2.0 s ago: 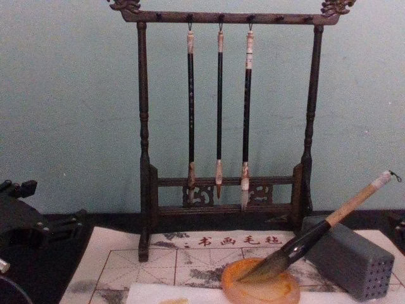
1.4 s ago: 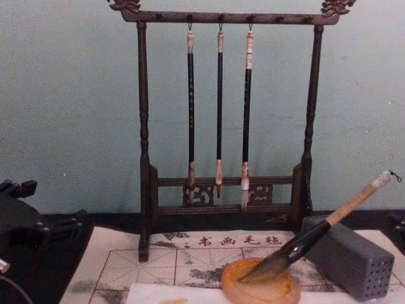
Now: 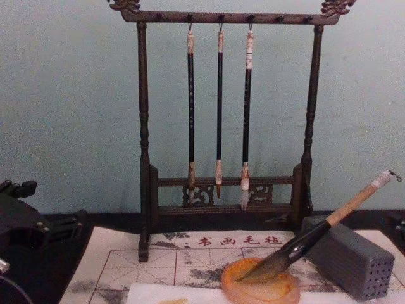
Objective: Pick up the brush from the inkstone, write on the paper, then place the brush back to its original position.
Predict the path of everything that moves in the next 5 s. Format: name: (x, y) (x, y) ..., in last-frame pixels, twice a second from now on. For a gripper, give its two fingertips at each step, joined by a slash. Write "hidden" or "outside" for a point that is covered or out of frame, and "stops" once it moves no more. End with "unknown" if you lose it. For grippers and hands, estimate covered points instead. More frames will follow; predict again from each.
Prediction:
large calligraphy brush with wooden handle: (313, 232) (313, 232) (313, 232) (313, 232) (313, 232) (313, 232) (313, 232) (313, 232) (313, 232) (313, 229) (313, 224)
right gripper: (387, 217)/(404, 244) (387, 217)/(404, 244) (388, 216)/(404, 243) (382, 207)/(402, 235) (362, 191)/(388, 225) (342, 186)/(372, 222) (331, 182)/(365, 221) (329, 181)/(362, 220) (331, 184)/(361, 217) (334, 184)/(359, 210) (336, 182)/(355, 202)

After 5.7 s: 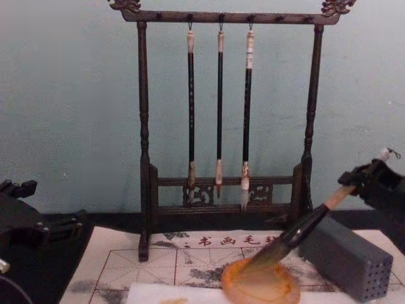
large calligraphy brush with wooden handle: (313, 217) (315, 190) (323, 178) (332, 183) (333, 200) (335, 212) (347, 214) (360, 214) (373, 214) (386, 214) (388, 215)
right gripper: (340, 179)/(350, 190) (340, 149)/(349, 159) (342, 135)/(351, 143) (348, 141)/(355, 148) (348, 160)/(358, 166) (347, 176)/(357, 181) (358, 178)/(369, 183) (374, 172)/(383, 178) (386, 167)/(392, 173) (398, 162)/(401, 168) (396, 164)/(403, 170)

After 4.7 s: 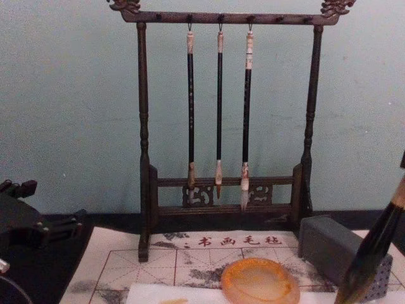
large calligraphy brush with wooden handle: (392, 214) (385, 215) (380, 218) (379, 220) (380, 222) (381, 223) (388, 224) (395, 226) (400, 223) (396, 193) (371, 159)
right gripper: (403, 160)/(404, 167) (391, 168)/(401, 172) (385, 172)/(397, 176) (384, 174)/(396, 178) (385, 176)/(397, 180) (386, 178)/(398, 182) (392, 179)/(401, 183) (400, 180)/(404, 184) outside outside (387, 97)/(396, 106)

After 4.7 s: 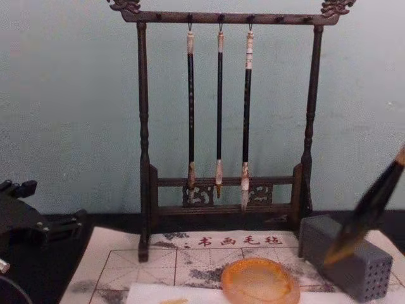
large calligraphy brush with wooden handle: (392, 174) (358, 150) (333, 168) (321, 200) (318, 217) (317, 224) (316, 226) (316, 227) (316, 229) stops
right gripper: outside (387, 97)/(396, 106) (356, 125)/(366, 135) (345, 159)/(356, 170) (344, 177)/(355, 188) (344, 185)/(355, 196) (342, 189)/(353, 200) (340, 187)/(355, 202) (335, 180)/(359, 208) (331, 174)/(364, 213) (342, 172)/(377, 213)

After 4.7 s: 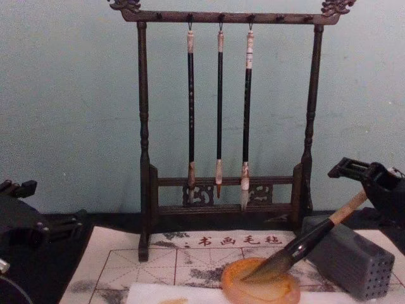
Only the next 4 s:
right gripper: (329, 173)/(365, 215) (350, 172)/(384, 212) (365, 178)/(399, 210) (357, 212)/(395, 216) (351, 238)/(390, 224) (350, 245)/(386, 231) stops

